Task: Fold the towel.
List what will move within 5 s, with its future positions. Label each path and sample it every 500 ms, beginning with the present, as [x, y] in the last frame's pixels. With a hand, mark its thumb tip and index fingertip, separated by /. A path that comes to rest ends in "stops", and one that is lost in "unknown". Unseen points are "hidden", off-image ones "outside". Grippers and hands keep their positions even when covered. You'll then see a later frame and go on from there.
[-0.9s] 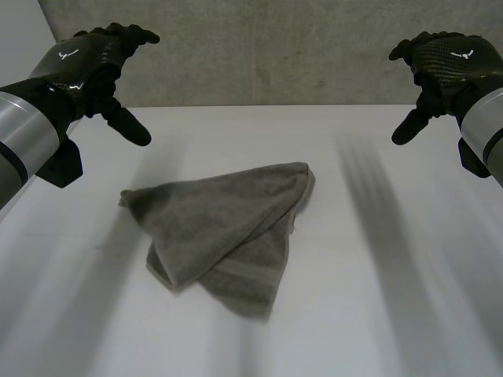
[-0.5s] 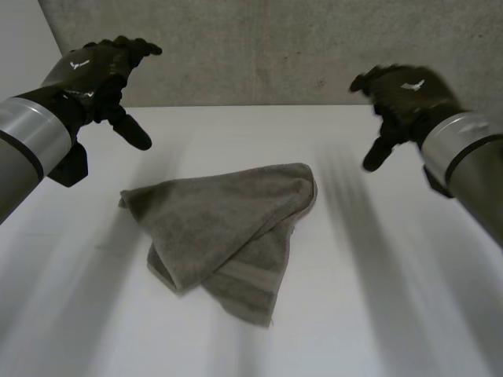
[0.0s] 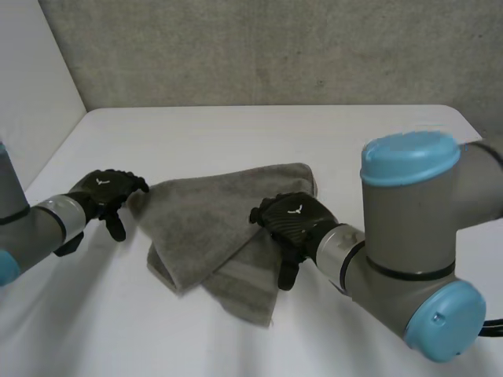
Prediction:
gray towel: [224, 229] [224, 229] [223, 227] [222, 225] [233, 218] [262, 202] [287, 220] [259, 197] [236, 177] [273, 226] [256, 49]
left robot hand: [120, 237]/[147, 189] [134, 204]/[148, 177] [142, 170]/[149, 155] [142, 155]/[149, 141] [137, 153]/[144, 138] [126, 149]/[136, 134] [166, 194]/[177, 181] [156, 126]/[170, 111] [141, 94]/[153, 79] [143, 210]/[153, 197] [91, 9]/[101, 0]
right robot hand: [284, 287]/[252, 219] [274, 302]/[242, 235] [270, 309]/[242, 252] [258, 316]/[236, 267] [274, 281]/[256, 236] [350, 173]/[338, 144] [384, 170]/[375, 112] [336, 278]/[321, 216] [359, 213]/[359, 195] [406, 248]/[390, 232] outside

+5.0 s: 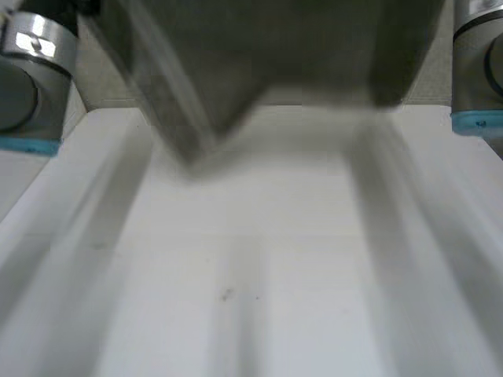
gray towel: [256, 49] [262, 160] [269, 190] [268, 212] [270, 233] [274, 115] [272, 125] [270, 224] [266, 228] [263, 218] [272, 222]
left robot hand: [91, 9]/[101, 0] [133, 171]/[140, 160] [127, 198]/[134, 185] [103, 219]/[114, 207] [113, 223]/[125, 210] [97, 102]/[107, 88] [112, 136]/[120, 123] [123, 225]/[133, 215] [126, 194]/[136, 184] [133, 180]/[154, 147] [132, 199]/[168, 141]
right robot hand: outside [371, 205]/[359, 187] [408, 234]/[399, 214] [442, 248]/[426, 233] [434, 250]/[415, 237] [460, 108]/[448, 94] [437, 138]/[423, 117] [423, 243]/[402, 224] [411, 213]/[394, 197] [400, 195]/[382, 159] [423, 218]/[403, 171]

